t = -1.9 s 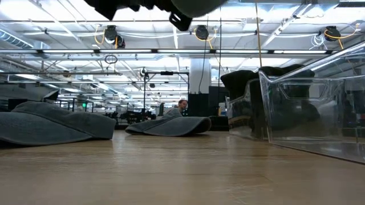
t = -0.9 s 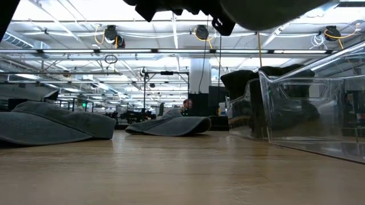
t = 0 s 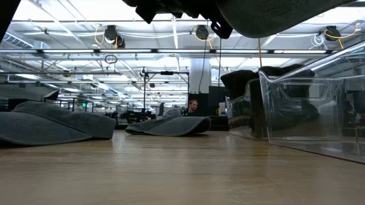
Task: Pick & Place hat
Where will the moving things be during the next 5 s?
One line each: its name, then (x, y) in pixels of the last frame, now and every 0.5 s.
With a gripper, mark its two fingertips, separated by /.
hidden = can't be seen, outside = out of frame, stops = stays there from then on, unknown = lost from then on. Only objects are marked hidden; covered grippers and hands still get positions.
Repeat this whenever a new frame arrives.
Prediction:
grey baseball cap: (274, 13) (274, 15) (274, 20) (322, 15) (326, 34) (327, 44) (326, 53) (325, 62) (325, 66) (325, 67) (325, 72)
robot's right gripper: outside outside outside outside outside outside outside outside/(352, 30) outside outside outside

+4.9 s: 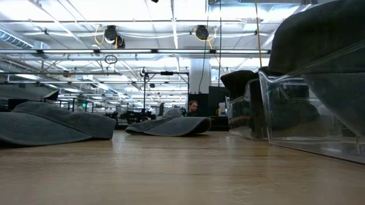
grey baseball cap: (325, 68) (325, 90) (326, 116) stops
grey baseball cap: (168, 124) (168, 124) (168, 124) (168, 124) (168, 124) (168, 124) (169, 124) (170, 122) (163, 94) (151, 22) (127, 14)
robot's left gripper: outside outside outside outside (154, 56)/(157, 49) (152, 114)/(155, 114) (153, 133)/(159, 132) (154, 133)/(155, 132) (158, 66)/(158, 66) outside outside
robot's right gripper: outside outside outside (316, 31)/(316, 31) outside outside (240, 16)/(239, 20) (237, 11)/(236, 16) (236, 10)/(235, 16) (220, 16)/(222, 19) outside/(198, 5)

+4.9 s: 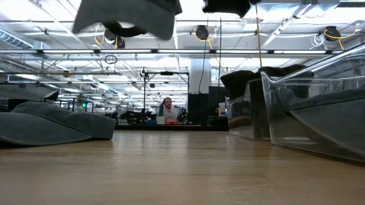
grey baseball cap: (129, 14) (120, 11) (113, 7) (111, 4) (97, 4) (164, 17) (255, 9) (301, 17) (335, 29) (349, 34) (322, 20)
robot's right gripper: (205, 8)/(206, 16) outside outside outside outside outside outside outside outside outside outside

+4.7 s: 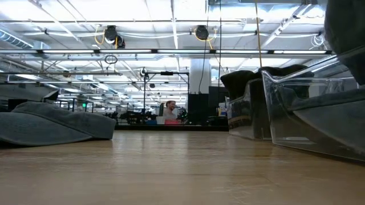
grey baseball cap: (327, 117) (327, 117) (327, 117) (326, 118) (322, 122) stops
grey baseball cap: (349, 34) (327, 30) (329, 46) (322, 59) (319, 79) (320, 74) (321, 75) (322, 77) (321, 79) stops
robot's right gripper: outside outside outside outside outside outside/(344, 33) outside outside outside outside outside

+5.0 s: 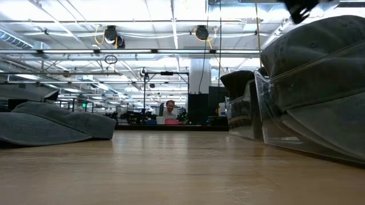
grey baseball cap: (51, 124) (51, 124) (51, 124) (51, 124) (48, 125) (46, 126) (69, 95) (106, 55) (142, 42) (169, 42) (175, 42)
robot's left gripper: outside outside outside (75, 57)/(78, 55) (56, 104)/(77, 100) (33, 127)/(51, 129) (46, 130)/(47, 130) (122, 41)/(122, 41) (167, 30)/(167, 30) (178, 29)/(178, 29) (178, 27)/(178, 27)
robot's right gripper: outside (251, 6)/(251, 6) (254, 4)/(254, 4) (255, 13)/(255, 13) (254, 14)/(254, 14) (254, 14)/(254, 14) (254, 14)/(254, 14) outside outside/(230, 7) (214, 8)/(212, 30) (191, 9)/(190, 30)

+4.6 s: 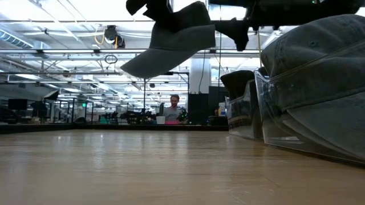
grey baseball cap: (320, 80) (320, 80) (320, 80) (320, 80) (320, 80) (320, 80) (320, 90) (320, 94) (320, 94) (318, 105) (317, 110)
grey baseball cap: (174, 42) (175, 42) (176, 43) (223, 40) (270, 37) (317, 34) (319, 52) (319, 60) (319, 60) (319, 76) (319, 79)
robot's left gripper: (178, 29)/(178, 29) (178, 27)/(178, 27) (179, 25)/(178, 26) outside outside outside outside stops
robot's right gripper: (210, 6)/(208, 27) (187, 5)/(186, 27) (181, 3)/(181, 5) outside outside outside outside outside outside outside (352, 95)/(352, 95)

